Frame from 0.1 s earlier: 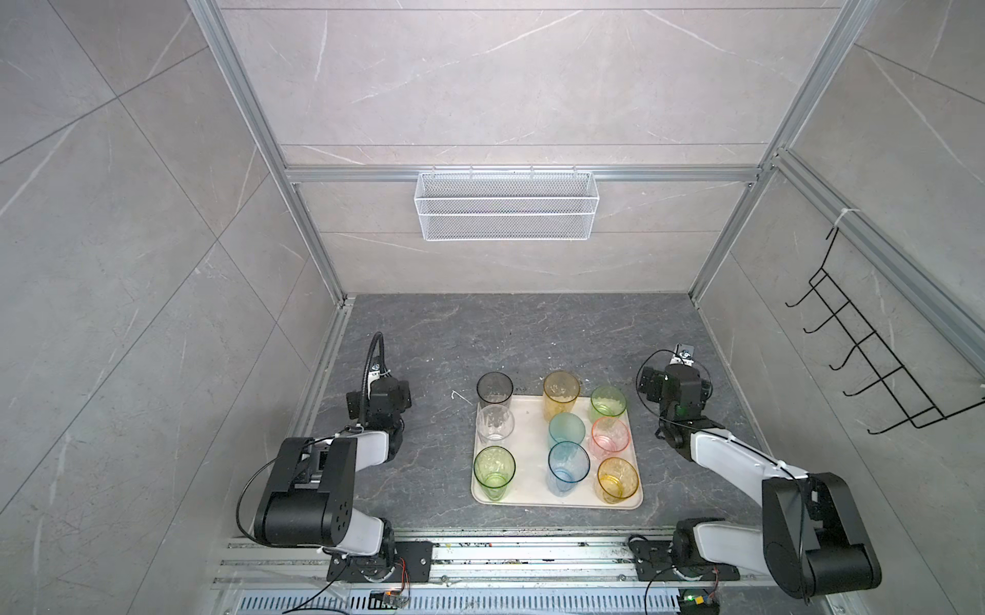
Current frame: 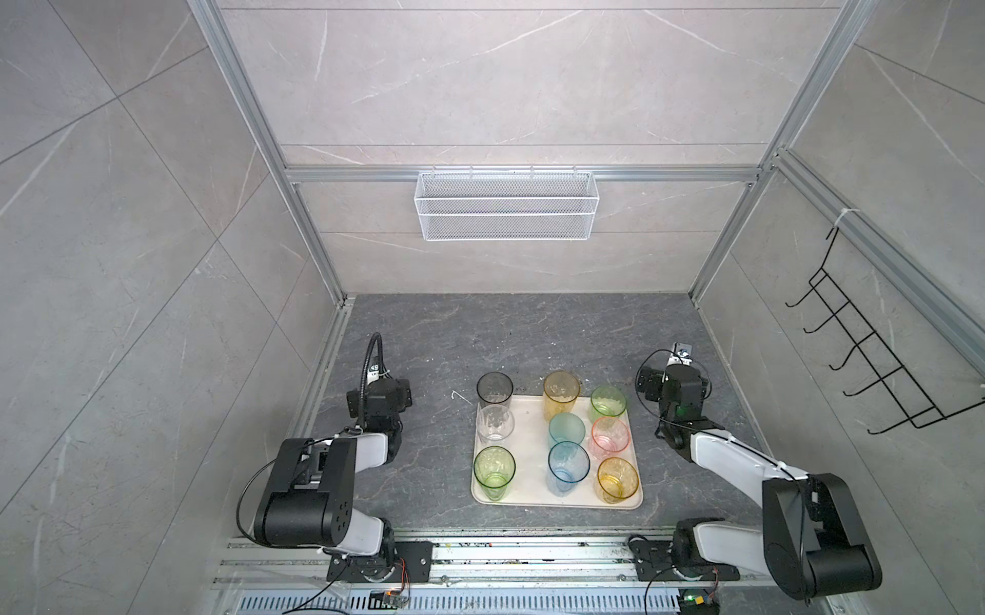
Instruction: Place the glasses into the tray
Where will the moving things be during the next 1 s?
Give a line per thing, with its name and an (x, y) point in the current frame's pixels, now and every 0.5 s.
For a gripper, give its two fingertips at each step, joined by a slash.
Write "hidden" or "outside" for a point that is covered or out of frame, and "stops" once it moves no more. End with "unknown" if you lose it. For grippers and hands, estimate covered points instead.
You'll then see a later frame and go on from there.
robot's right gripper: (648, 367)/(688, 375) (624, 374)/(661, 375) (616, 368)/(652, 367)

